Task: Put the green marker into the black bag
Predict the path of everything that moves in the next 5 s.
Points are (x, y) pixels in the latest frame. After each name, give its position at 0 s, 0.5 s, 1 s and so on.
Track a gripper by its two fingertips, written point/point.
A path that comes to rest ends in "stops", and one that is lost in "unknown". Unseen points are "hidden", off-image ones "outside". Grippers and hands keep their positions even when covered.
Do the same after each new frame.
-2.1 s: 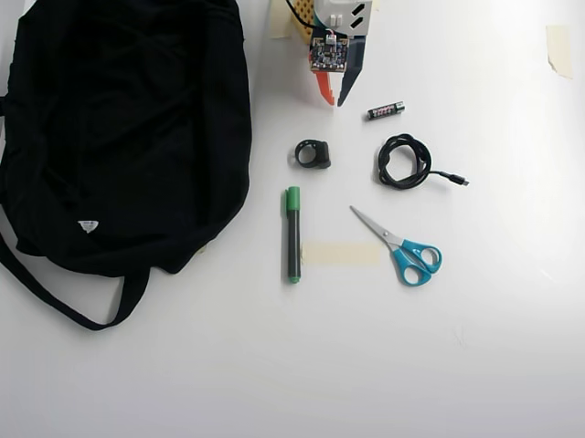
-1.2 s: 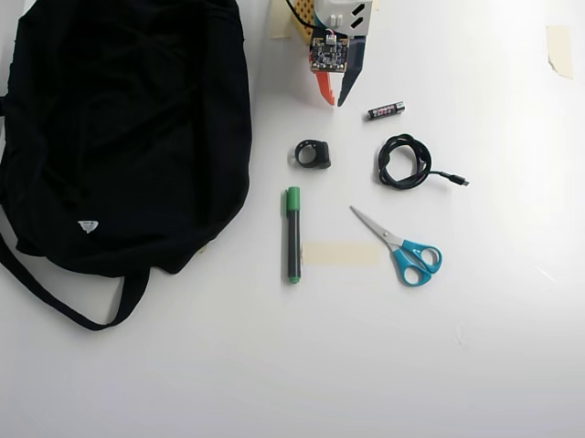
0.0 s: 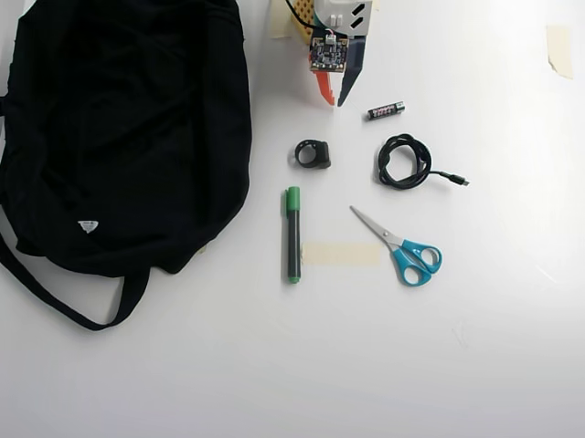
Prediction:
gripper: (339, 103)/(339, 103) (340, 114)/(340, 114) (351, 126)/(351, 126) (366, 126)/(366, 126) (381, 172)/(381, 172) (376, 227)/(376, 227) (384, 254)/(384, 254) (381, 260)/(381, 260) (389, 261)/(389, 261) (370, 255)/(369, 255) (346, 217)/(346, 217)

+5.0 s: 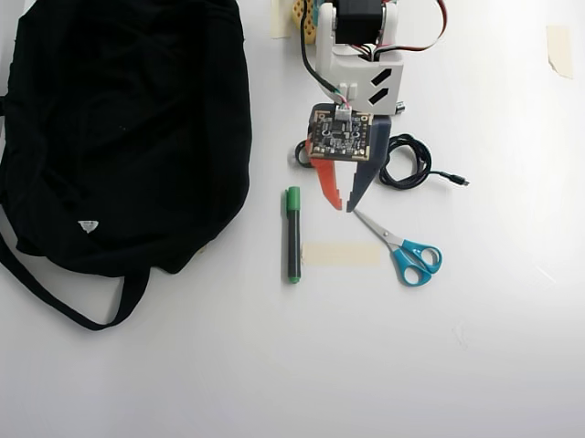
gripper: (347, 219)/(347, 219) (343, 182)/(343, 182) (341, 172)/(332, 176) (323, 178)/(301, 190) (313, 210)/(288, 224) (323, 217)/(296, 232) (317, 225)/(291, 239) (299, 230)/(273, 242) (307, 230)/(281, 243) (309, 228)/(283, 242) (309, 228)/(288, 240)

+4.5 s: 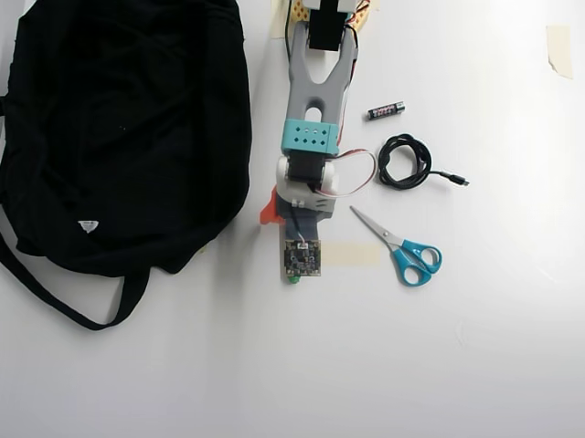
green marker: (293, 235) (296, 235) (299, 235) (301, 235) hidden (321, 219) (331, 186) (342, 153) (339, 125) (271, 108) (166, 77)
gripper: (309, 228)/(283, 242) (309, 228)/(288, 239) (308, 229)/(301, 233) (309, 228)/(304, 231) (320, 220)/(315, 223) (322, 221)/(316, 225) (348, 218)/(342, 222) (349, 169)/(344, 173) (351, 126)/(346, 130) (279, 118)/(272, 119) (166, 88)/(160, 85)

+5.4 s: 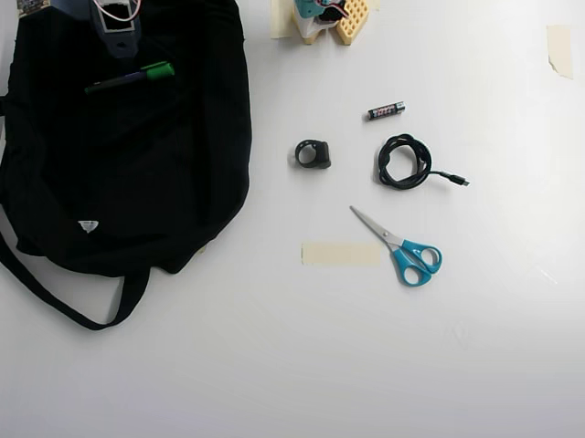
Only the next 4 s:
green marker: (130, 78) (125, 92) stops
gripper: (118, 75)/(103, 62) (248, 122)/(248, 122) (333, 99)/(333, 99) (340, 101)/(340, 101) (344, 102)/(343, 102) (349, 103)/(349, 103) (346, 107)/(346, 107) stops

